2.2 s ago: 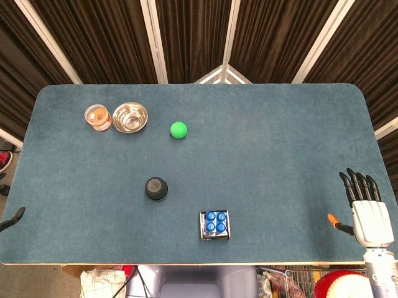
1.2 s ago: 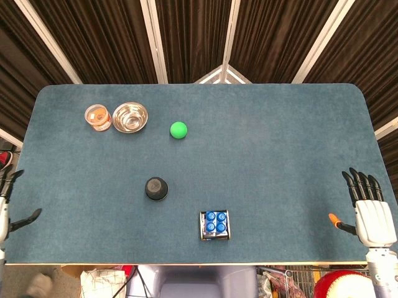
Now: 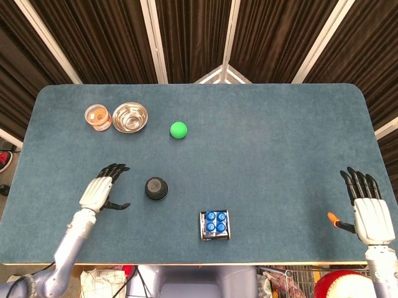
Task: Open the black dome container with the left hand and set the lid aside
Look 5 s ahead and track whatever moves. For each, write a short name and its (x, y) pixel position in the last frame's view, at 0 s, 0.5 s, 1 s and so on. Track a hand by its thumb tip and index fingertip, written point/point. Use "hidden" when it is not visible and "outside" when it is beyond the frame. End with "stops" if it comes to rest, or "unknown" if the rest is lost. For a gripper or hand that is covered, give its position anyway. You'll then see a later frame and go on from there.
black dome lid: (156, 188) (156, 188) (156, 188) (156, 188) (157, 189) (156, 187) (147, 176) (137, 169) (155, 191) (132, 173) (124, 163)
black round container base: (157, 190) (157, 190) (157, 190) (157, 190) (158, 190) (157, 188) (148, 176) (138, 170) (159, 193) (134, 173) (125, 163)
left hand: (129, 204)/(129, 168) (149, 206)/(150, 171) (155, 207)/(156, 173) (159, 206)/(161, 174) (159, 204)/(162, 176) (157, 202)/(162, 174) (147, 191)/(155, 164) (139, 185)/(149, 159) (159, 210)/(165, 179) (134, 191)/(141, 159) (125, 180)/(131, 149)
right hand: (329, 214)/(341, 171) (330, 211)/(343, 169) (330, 215)/(343, 172) (329, 215)/(342, 173) (329, 216)/(341, 173) (329, 218)/(340, 175) (327, 220)/(338, 177) (325, 217)/(336, 174) (325, 217)/(336, 174) (323, 217)/(333, 175) (322, 218)/(332, 175)

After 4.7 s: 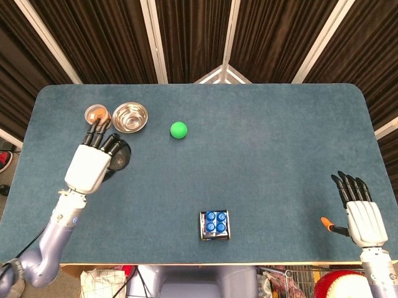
black dome lid: (116, 156) (130, 168) (127, 169) (129, 167) (139, 172) (141, 176) (140, 178) stops
black round container base: (116, 154) (131, 168) (130, 170) (130, 168) (139, 173) (141, 177) stops
left hand: (113, 173)/(124, 143) (133, 186)/(135, 153) (134, 187)/(135, 155) (132, 182)/(135, 155) (141, 186)/(144, 160) (142, 189)/(146, 163) (141, 192)/(145, 166) (141, 193)/(146, 163) stops

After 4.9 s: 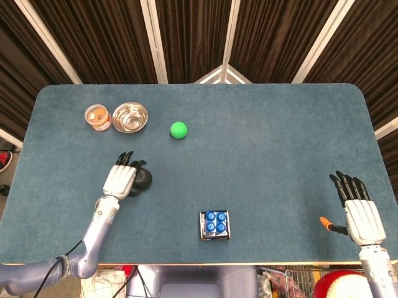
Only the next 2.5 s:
black dome lid: (141, 179) (149, 176) (169, 179) (182, 184) stops
black round container base: (142, 180) (150, 176) hidden (150, 176) stops
left hand: (139, 192)/(146, 163) (146, 188)/(151, 162) (165, 192)/(171, 165) (181, 199)/(188, 169) (173, 198)/(183, 163) (72, 201)/(65, 166)

